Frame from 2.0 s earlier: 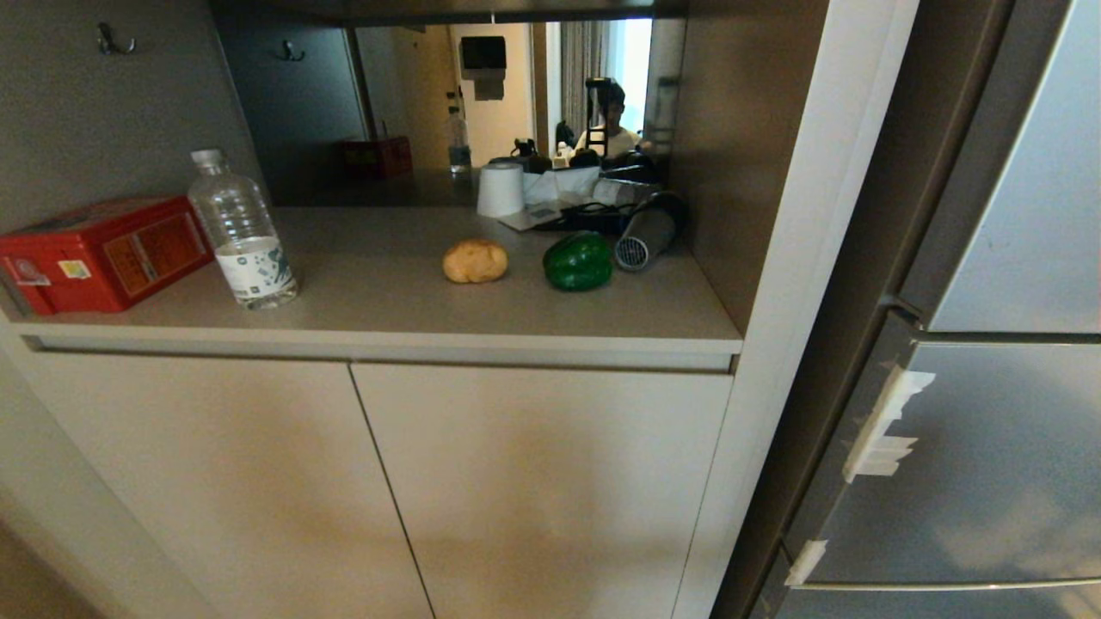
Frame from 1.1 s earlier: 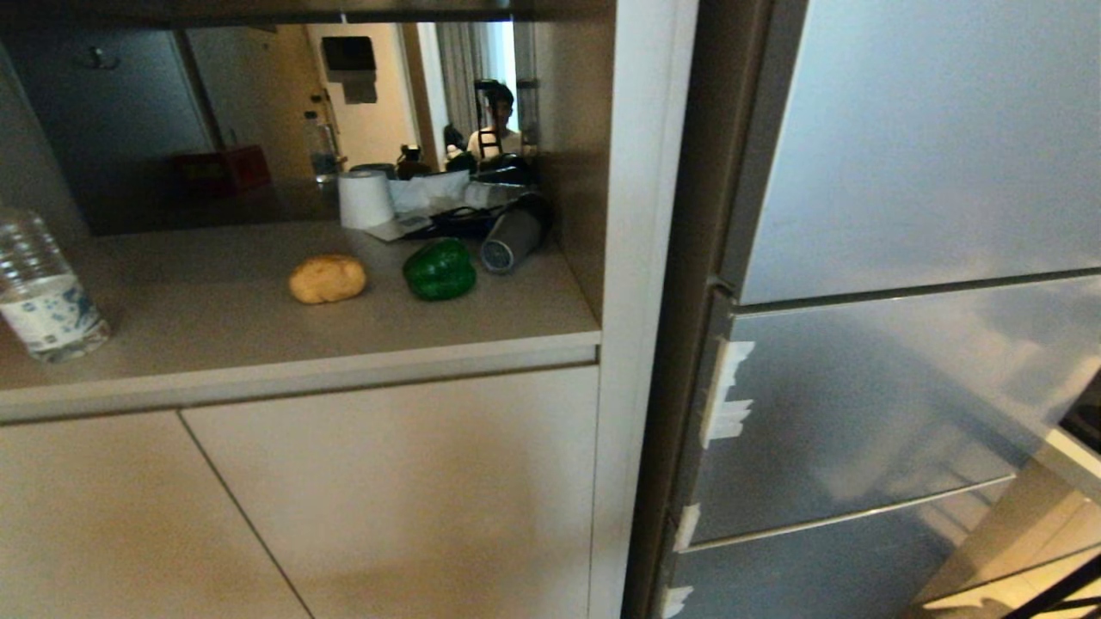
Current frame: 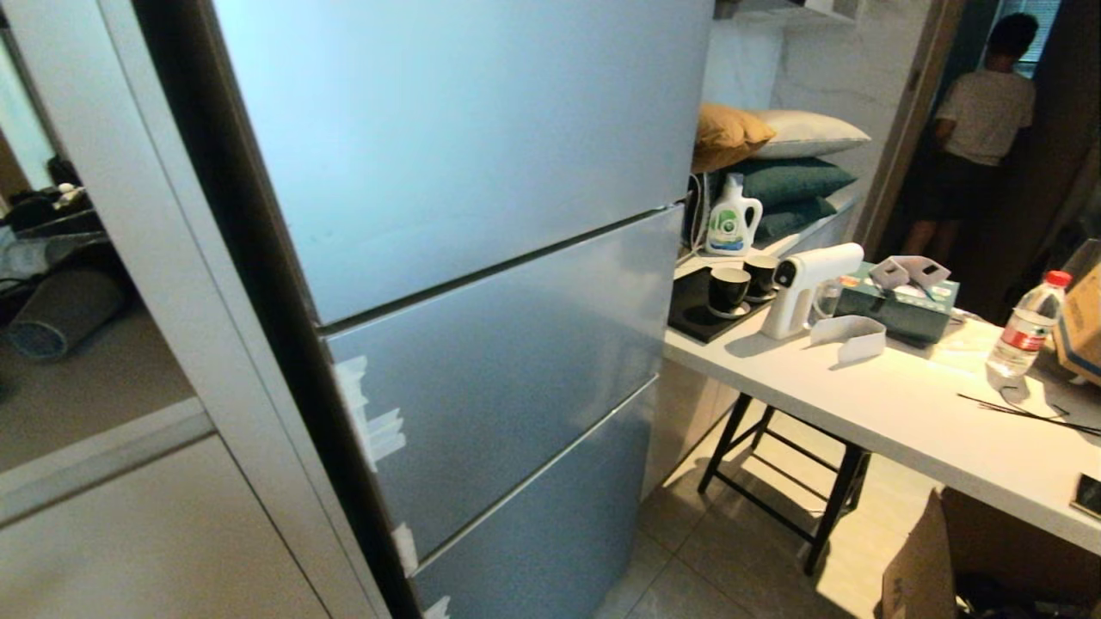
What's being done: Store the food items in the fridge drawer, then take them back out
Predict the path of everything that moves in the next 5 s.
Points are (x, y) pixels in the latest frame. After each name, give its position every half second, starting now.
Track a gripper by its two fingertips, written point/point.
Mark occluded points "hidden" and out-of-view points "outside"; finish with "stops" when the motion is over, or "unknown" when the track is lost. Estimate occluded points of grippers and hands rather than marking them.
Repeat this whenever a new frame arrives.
silver middle fridge door: (513, 370) (504, 370) (504, 370) (504, 370) (504, 370) (504, 370) (504, 370) (505, 370) (509, 370) (516, 375) (527, 387)
left gripper: outside outside (196, 523)/(203, 531) (251, 438)/(260, 445) (282, 389)/(290, 395) (299, 373)/(308, 380) (314, 375)/(322, 382) (324, 380)/(330, 387) (329, 381)/(336, 389) (344, 390)/(352, 399) (372, 412)/(381, 421)

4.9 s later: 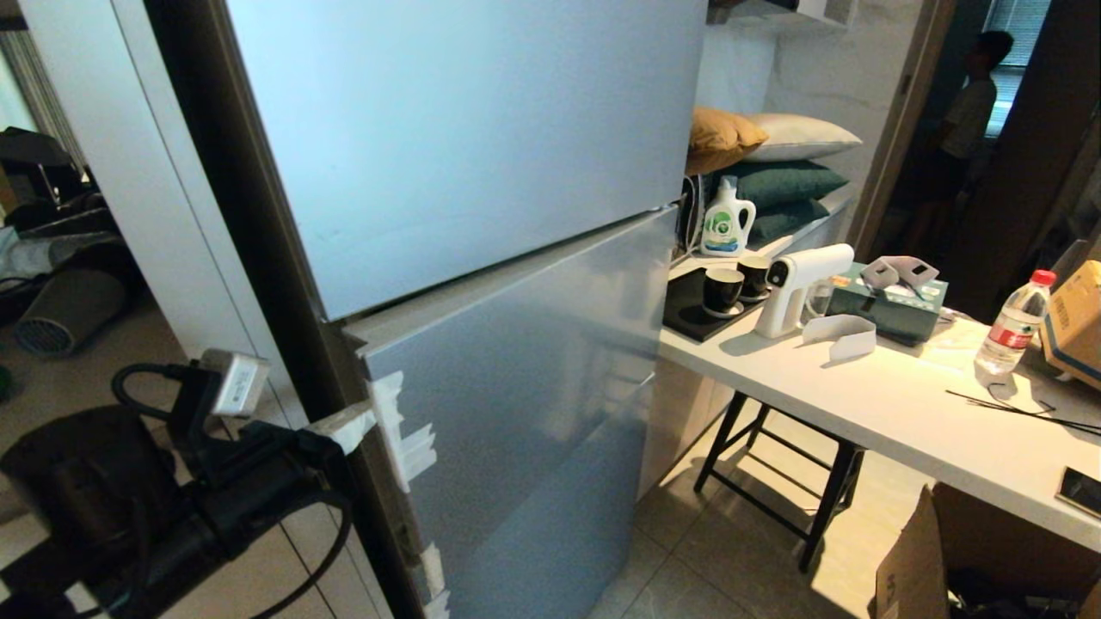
silver middle fridge door: (525, 385) (539, 401) (576, 414) (687, 431) (814, 413) (840, 377) (844, 353) stops
left gripper: (366, 406)/(375, 414) (410, 451)/(417, 461) (464, 494)/(472, 506) (512, 533)/(519, 545) (468, 447)/(476, 458) (167, 310)/(186, 323) outside outside outside outside outside

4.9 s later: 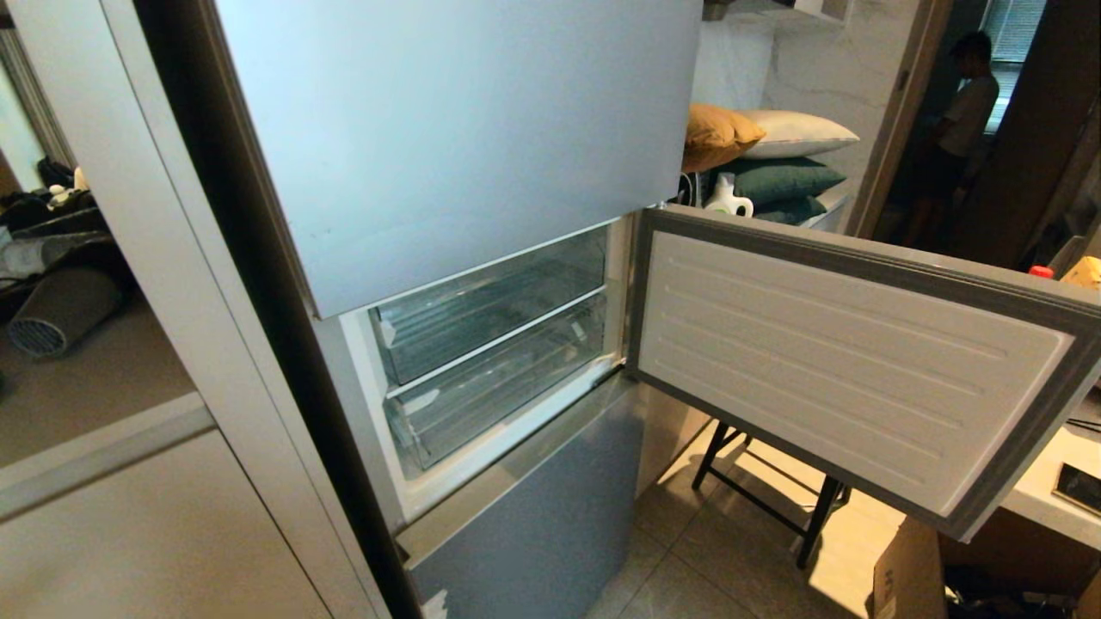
silver middle fridge door: (843, 358) (864, 364) (953, 387) (1047, 411) (1061, 387) (1071, 349) (1085, 291) (1094, 244) stops
clear plastic fridge drawer: (495, 378) (515, 375) (633, 380) (757, 386) (772, 371) (780, 348) (791, 309) (799, 274) stops

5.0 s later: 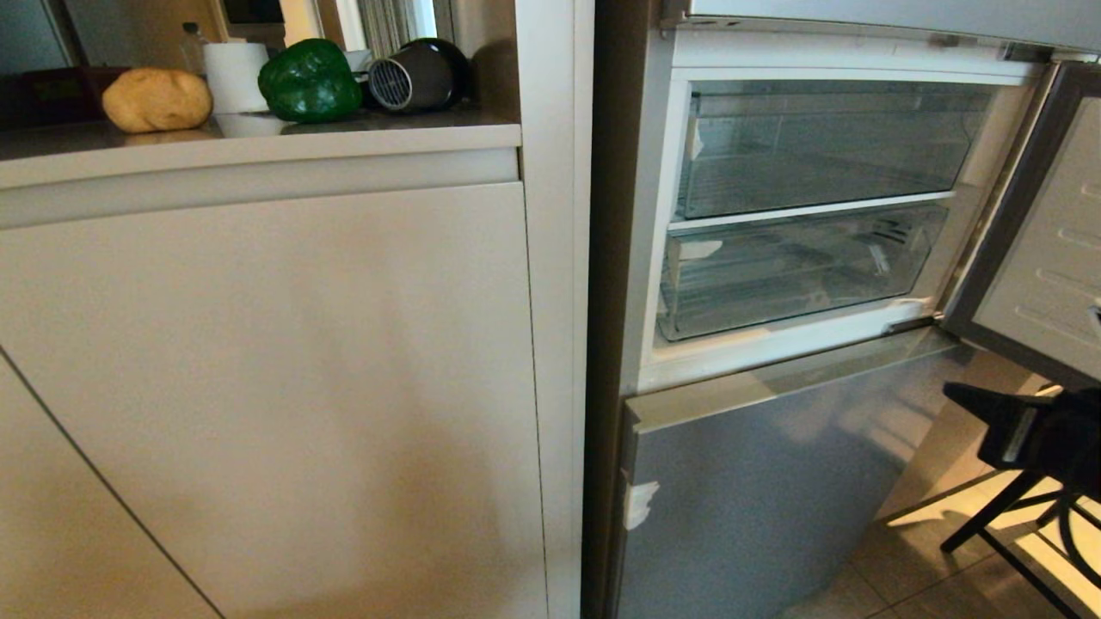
right gripper: (944, 389)/(955, 385) (857, 334)/(874, 330) (829, 313)/(865, 303) (805, 295)/(861, 277) (787, 276)/(859, 252) (782, 259)/(858, 238) (780, 255)/(856, 237) (786, 246)/(866, 230) (791, 243)/(874, 229) (791, 247)/(874, 233) (786, 253)/(865, 238)

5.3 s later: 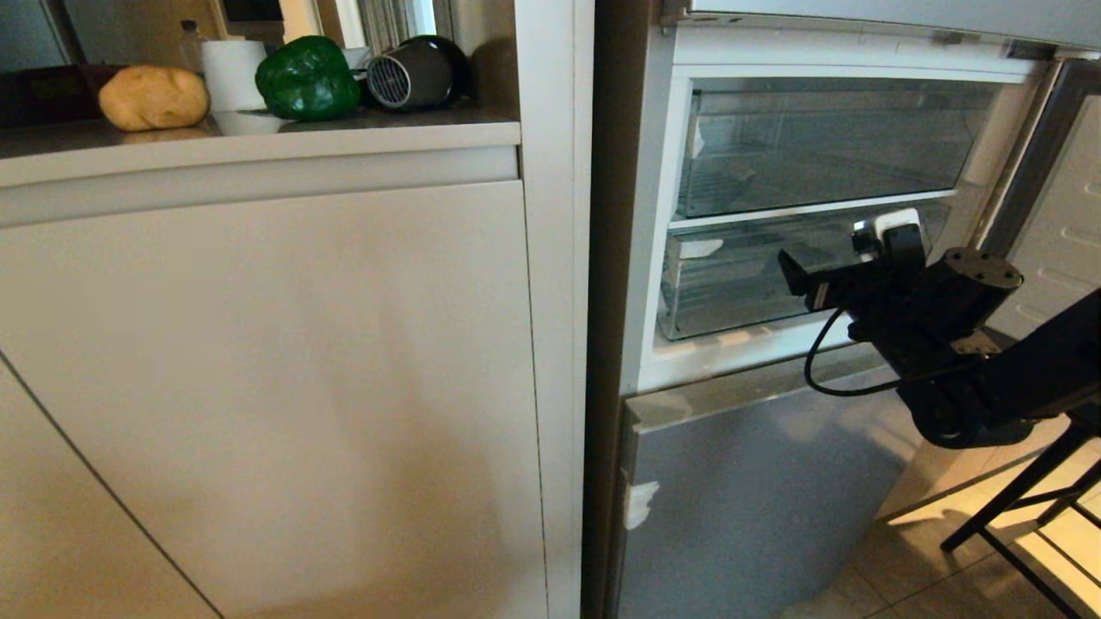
clear plastic fridge drawer: (800, 270) (800, 270) (800, 270) (810, 273) (836, 290) (864, 309) (891, 327) stops
right gripper: (781, 251)/(857, 236) (780, 246)/(853, 230) (783, 242)/(855, 225) (796, 244)/(871, 228) (834, 276)/(923, 255) (874, 310)/(978, 284) (913, 344)/(1032, 313) (946, 375)/(1071, 342) outside outside outside

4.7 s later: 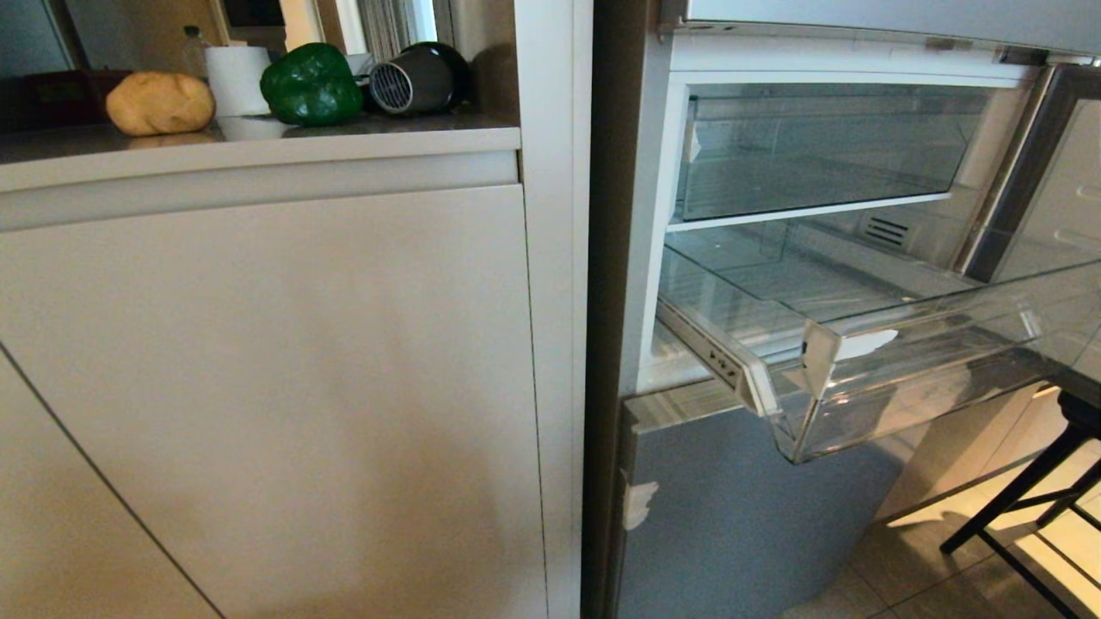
silver middle fridge door: (1094, 241) (1094, 241) (1093, 247) (1083, 292) (1073, 337) (1062, 383) (1055, 407) (1050, 419) (1045, 432) (1058, 453) (1063, 461)
clear plastic fridge drawer: (891, 327) (891, 327) (888, 332) (868, 370) (848, 408) (832, 441) (824, 458) (819, 468) (814, 477) (830, 504) (836, 514)

